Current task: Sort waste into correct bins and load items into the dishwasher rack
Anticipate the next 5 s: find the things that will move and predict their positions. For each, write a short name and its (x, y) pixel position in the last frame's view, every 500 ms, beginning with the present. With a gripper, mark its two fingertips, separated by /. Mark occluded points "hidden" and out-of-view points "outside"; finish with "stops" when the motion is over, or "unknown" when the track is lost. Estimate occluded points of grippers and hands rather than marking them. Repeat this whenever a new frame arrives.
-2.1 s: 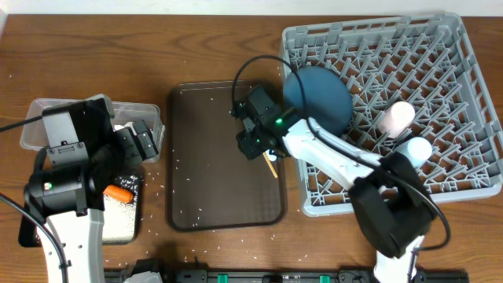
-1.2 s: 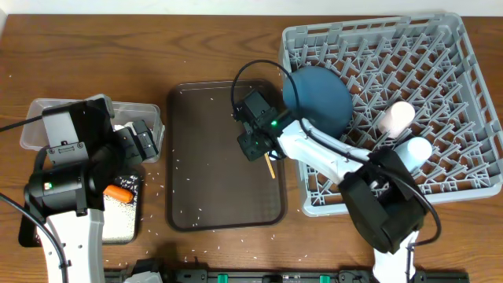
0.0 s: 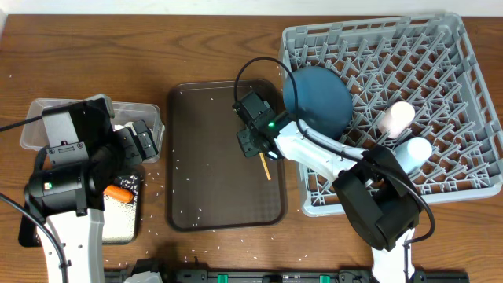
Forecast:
wooden chopstick: (253, 138) (251, 139) (260, 114) (344, 107) (368, 114) (365, 120) (361, 127) (359, 130) stops
robot's right gripper: (247, 142)/(257, 138) (254, 141)/(254, 141) (264, 117)/(264, 117) (360, 112)/(360, 112) (375, 115)/(375, 115) (356, 121)/(375, 119) (271, 119)/(284, 114) (249, 137)/(262, 134) (257, 133)/(270, 130) (257, 132)/(268, 130) (257, 134)/(259, 133)

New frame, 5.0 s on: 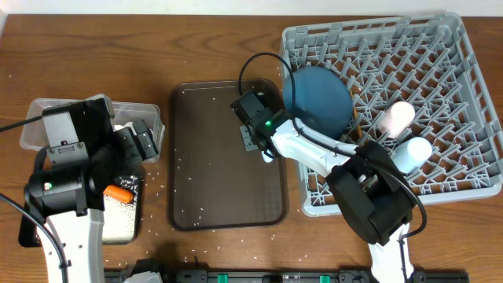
light blue plastic knife: (266, 132) (265, 131) (284, 106) (356, 143) stops
robot's right gripper: (257, 134)/(259, 133) (260, 135)/(261, 135) (302, 97)/(304, 97) (382, 103)/(386, 103) (357, 105)/(369, 104) (280, 110)/(315, 86) (323, 119)/(363, 101) (375, 137)/(427, 124) (367, 156)/(413, 149) (364, 162)/(408, 157) (363, 163)/(407, 158)

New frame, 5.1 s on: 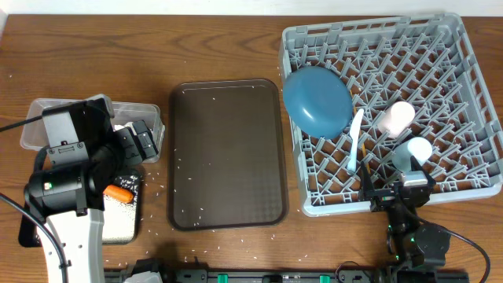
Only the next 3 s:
robot's left gripper: (108, 147)/(150, 132) (116, 151)/(161, 141) (124, 162)/(169, 161) (139, 162)/(181, 163) stops

